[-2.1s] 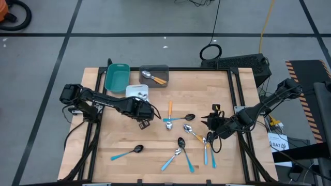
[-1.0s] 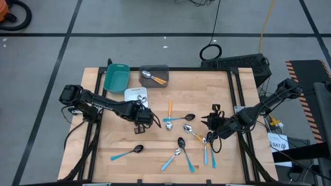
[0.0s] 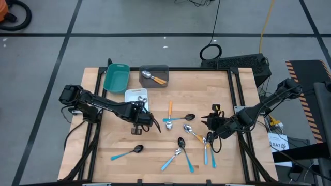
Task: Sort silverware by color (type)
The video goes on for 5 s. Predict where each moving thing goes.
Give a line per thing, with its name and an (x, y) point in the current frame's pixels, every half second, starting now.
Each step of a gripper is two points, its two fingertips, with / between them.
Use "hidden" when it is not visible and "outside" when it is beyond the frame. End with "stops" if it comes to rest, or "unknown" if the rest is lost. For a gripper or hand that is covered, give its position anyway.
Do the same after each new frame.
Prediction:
robot's left gripper: (142, 117)/(142, 119) (142, 118)/(142, 120) (144, 120)/(143, 122) (144, 120)/(143, 121) (144, 118)/(144, 120) (144, 116)/(143, 120) (148, 113)/(148, 119) (158, 118)/(160, 125) (159, 121)/(161, 128) stops
robot's right gripper: (201, 121)/(201, 118) (201, 120)/(201, 118) (201, 120)/(201, 118) (201, 120)/(201, 118) (201, 120)/(201, 118) (201, 120)/(201, 118) (201, 121)/(201, 118) (201, 121)/(201, 118) (201, 125)/(201, 123) (198, 132)/(199, 129) (195, 135)/(196, 130)

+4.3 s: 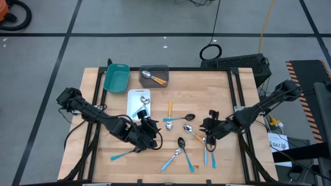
silver spoon with orange handle: (197, 136) (197, 136) (197, 136) (197, 136) (194, 135) (190, 133) (185, 129) (183, 126) (180, 117) (177, 107) (171, 92)
silver spoon with light blue handle: (205, 151) (205, 151) (205, 151) (205, 151) (206, 147) (206, 144) stops
black spoon with teal handle: (212, 150) (212, 150) (212, 150) (212, 150) (212, 146) (213, 143) stops
robot's left gripper: (159, 121)/(161, 128) (161, 123)/(162, 129) (161, 122)/(163, 128) (161, 120)/(163, 127) (161, 120)/(163, 126) (162, 119)/(164, 125) (163, 120)/(165, 126) (163, 120)/(165, 126) (161, 125)/(163, 131) (151, 122)/(153, 128) (150, 120)/(152, 126)
robot's right gripper: (199, 130)/(200, 127) (196, 134)/(197, 130) (196, 138)/(196, 134) (196, 138)/(196, 133) (195, 134)/(195, 132) (188, 133)/(188, 132) (183, 128)/(183, 127) (182, 128)/(182, 126) (181, 122)/(181, 121) (176, 107)/(176, 106) (168, 98)/(168, 97)

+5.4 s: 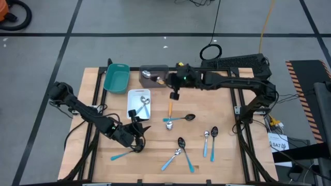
silver spoon with orange handle: (165, 82) (161, 71) (156, 66) (154, 68) (155, 69) (156, 72) (157, 74) (156, 78) stops
robot's left gripper: (149, 120)/(151, 126) (149, 118)/(150, 124) (140, 113)/(142, 119) stops
robot's right gripper: (165, 81)/(165, 80) (160, 66)/(160, 65) (154, 66)/(155, 64) (153, 66)/(153, 65) (154, 69)/(154, 68) (156, 72)/(157, 71) (157, 74)/(157, 73) (158, 72)/(160, 69) (167, 87)/(169, 82) (191, 114)/(192, 109) (191, 126)/(192, 121)

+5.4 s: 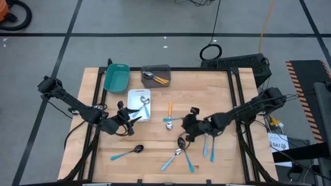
robot's right gripper: (181, 125)/(182, 119) (177, 114)/(178, 109) (182, 119)/(183, 114) (202, 134)/(204, 129) (206, 143)/(209, 139) (206, 144)/(209, 139) (202, 144)/(205, 140) (200, 139)/(202, 137) (200, 137)/(201, 137) (201, 138)/(203, 136) (200, 139)/(204, 134)

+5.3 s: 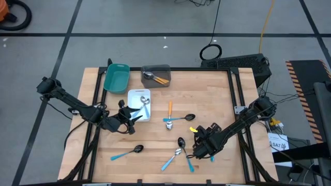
silver spoon with light blue handle: hidden hidden hidden hidden (197, 133) (185, 130) (172, 130) (168, 132) stops
black spoon with teal handle: (213, 143) (213, 143) (220, 143) (222, 141) stops
robot's left gripper: (141, 110)/(143, 116) (141, 110)/(143, 116) (141, 110)/(143, 116) (141, 110)/(143, 116) (141, 110)/(143, 115) (141, 108)/(143, 114) (145, 112)/(147, 119) (152, 120)/(153, 132) (158, 128)/(158, 135) (158, 130)/(157, 133) (158, 130)/(158, 130)
robot's right gripper: (202, 136)/(206, 131) (202, 137)/(205, 133) (203, 134)/(203, 134) (199, 133)/(199, 133) (193, 130)/(193, 130) (178, 129)/(178, 129) (162, 129)/(162, 128) (159, 132)/(159, 132) stops

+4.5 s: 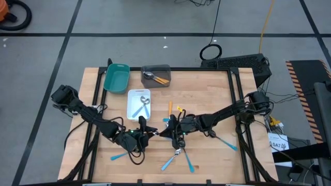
silver spoon with light blue handle: (168, 133) (168, 132) (168, 128) (170, 122) stops
robot's left gripper: (158, 130)/(157, 133) (158, 130)/(158, 130) (158, 127)/(158, 128) (161, 122)/(161, 122) (161, 117)/(161, 117) (161, 117)/(161, 117) (161, 117)/(161, 117) (161, 117)/(161, 117) (161, 118)/(161, 118) (158, 114)/(160, 118) (149, 114)/(152, 120)
robot's right gripper: (159, 134)/(159, 134) (159, 134)/(159, 134) (160, 131)/(162, 124) (172, 131)/(175, 120) (178, 133)/(183, 124) (177, 130)/(182, 123) (174, 124)/(177, 119) (174, 117)/(176, 113) (174, 116)/(174, 115) stops

